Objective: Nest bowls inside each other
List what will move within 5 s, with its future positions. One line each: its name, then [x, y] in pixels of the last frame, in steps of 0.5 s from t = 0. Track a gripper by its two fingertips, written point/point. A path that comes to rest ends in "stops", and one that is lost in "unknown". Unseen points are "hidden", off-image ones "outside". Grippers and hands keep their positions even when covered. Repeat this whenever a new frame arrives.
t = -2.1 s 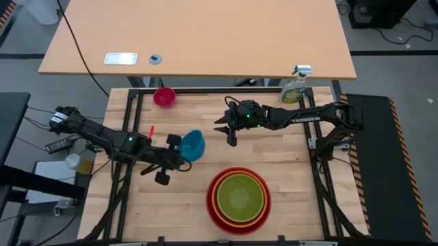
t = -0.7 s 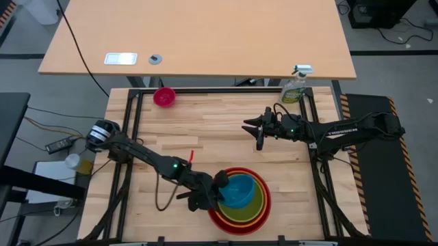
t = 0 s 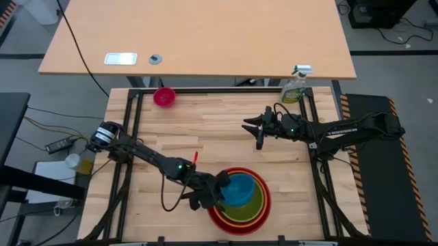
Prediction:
robot's left gripper: [224, 198]/[223, 198] [223, 196]/[219, 199] [224, 196]/[218, 202] [221, 185]/[216, 194] [217, 181]/[213, 189] [211, 157]/[208, 165] [186, 118]/[189, 125] [167, 102]/[171, 108] [163, 101]/[166, 107] [165, 108]/[165, 108] [176, 117]/[176, 117]

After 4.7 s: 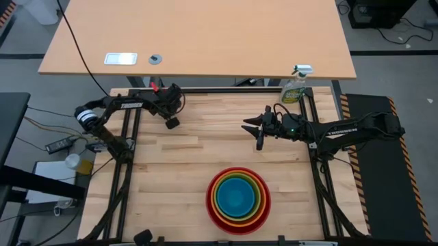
small pink bowl: hidden hidden hidden [223, 178] [231, 184] [236, 191] [233, 196] stops
robot's left gripper: [169, 112]/[169, 112] [185, 127]/[185, 127] [208, 165]/[208, 166] [217, 195]/[217, 195] [230, 192]/[230, 193] [228, 191]/[224, 193] [229, 192]/[219, 197] [226, 185]/[218, 192] [210, 166]/[207, 172] [192, 146]/[191, 153] [179, 134]/[179, 140]
robot's right gripper: [241, 126]/[243, 121] [241, 126]/[243, 120] [241, 125]/[243, 120] [241, 122]/[243, 117] [241, 122]/[243, 117] [241, 122]/[243, 117] [241, 122]/[243, 117] [244, 123]/[246, 118] [260, 122]/[262, 117] [270, 121]/[272, 116] [274, 122]/[275, 117]

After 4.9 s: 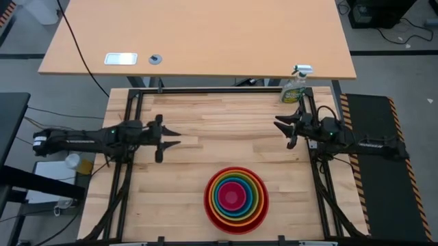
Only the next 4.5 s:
robot's left gripper: [181, 135]/[181, 142] [175, 129]/[176, 135] [175, 129]/[176, 135] [177, 134]/[177, 140] [174, 137]/[174, 143] stops

